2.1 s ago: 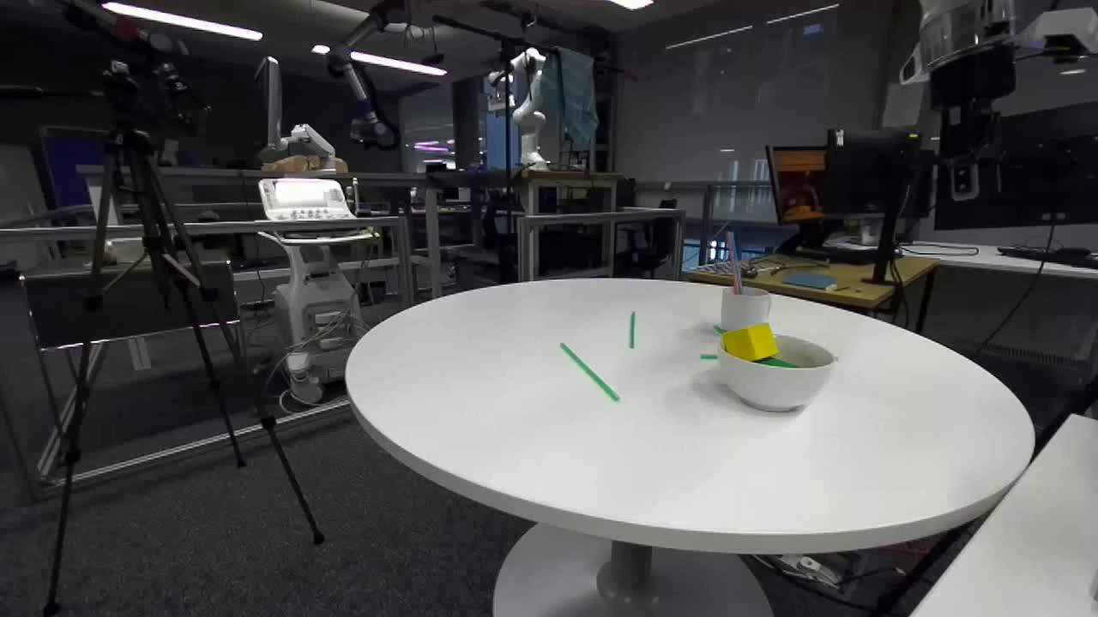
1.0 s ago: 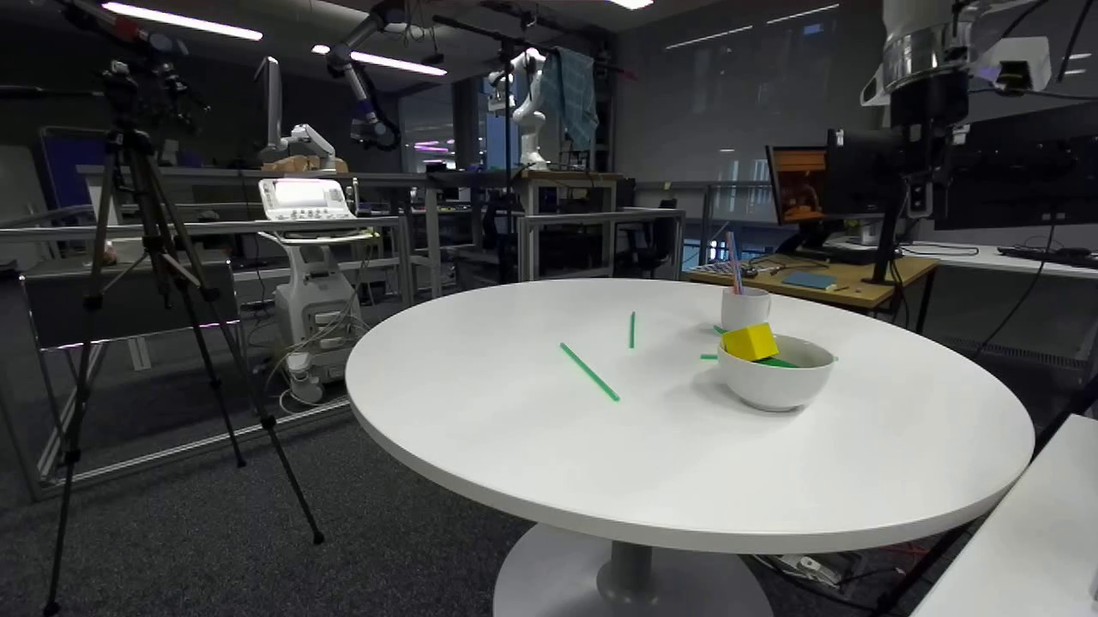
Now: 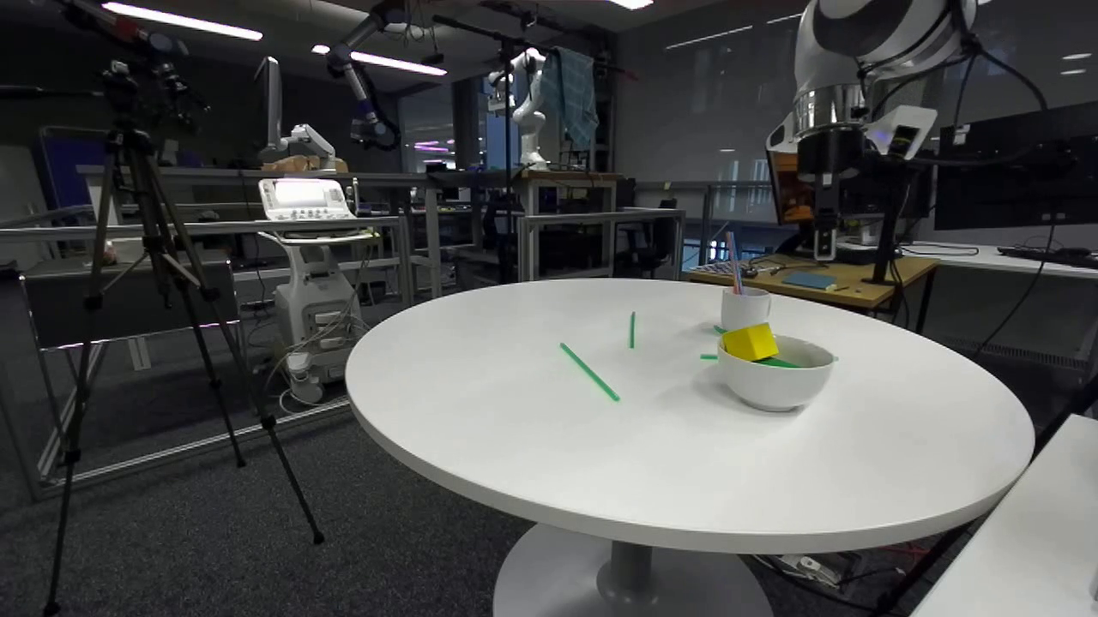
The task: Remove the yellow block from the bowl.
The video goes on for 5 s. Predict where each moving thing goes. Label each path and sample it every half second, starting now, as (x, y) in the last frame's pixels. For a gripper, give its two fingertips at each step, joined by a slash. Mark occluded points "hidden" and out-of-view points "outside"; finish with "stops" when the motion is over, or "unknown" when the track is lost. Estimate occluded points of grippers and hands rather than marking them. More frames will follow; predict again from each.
gripper: (825, 265)/(824, 262) (769, 261)/(763, 256) (760, 280)/(754, 274) (762, 292)/(756, 287) (770, 302)/(765, 297) (782, 315)/(778, 310) (790, 321)/(787, 314) (776, 324)/(772, 319) (773, 321)/(768, 316) (773, 328)/(768, 324) (770, 329)/(764, 325)

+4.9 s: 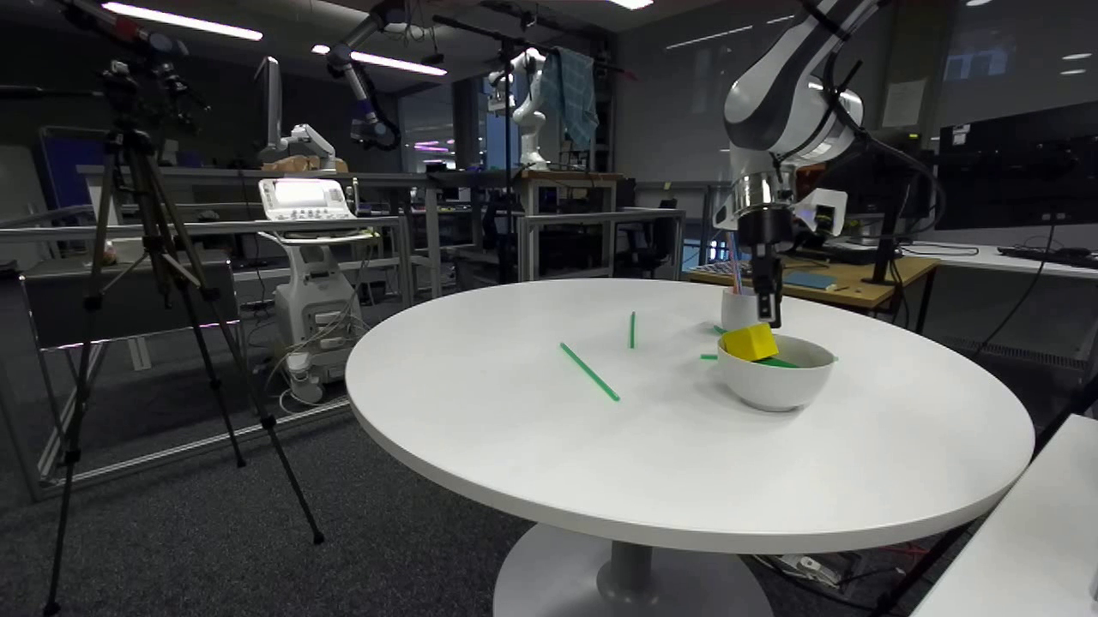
yellow block: (750, 346) (743, 348) (743, 348) (743, 348) (743, 348) (743, 348) (736, 334) (720, 330) (701, 332) (681, 335) (664, 353)
gripper: (773, 329)/(767, 324) (754, 330)/(747, 325) (747, 332)/(742, 325) (743, 341)/(741, 337) (742, 345)/(742, 343) (741, 348)/(742, 346) (735, 335)/(736, 333) (726, 318)/(728, 316) (711, 324)/(715, 323) (676, 330)/(680, 335) (659, 346)/(666, 354)

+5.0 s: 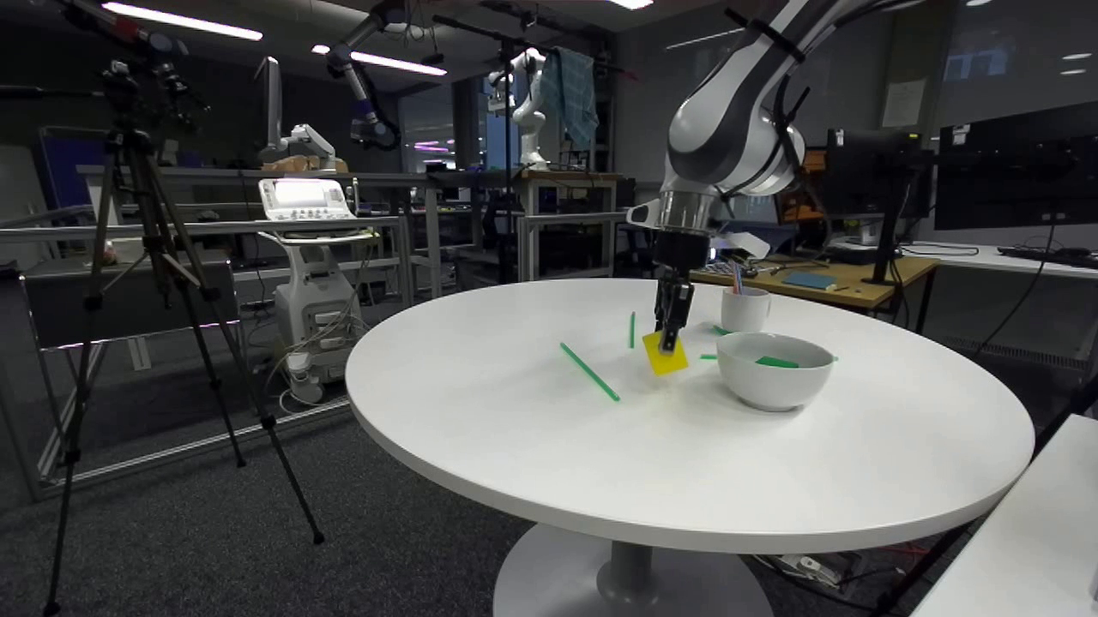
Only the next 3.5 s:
yellow block: (664, 353) (664, 369) stops
gripper: (659, 346)/(666, 354) (657, 361)/(665, 370) (651, 354)/(665, 368) (644, 337)/(656, 352) (634, 277)/(642, 291) (658, 271)/(663, 284) (674, 267)/(678, 280) (674, 268)/(678, 280)

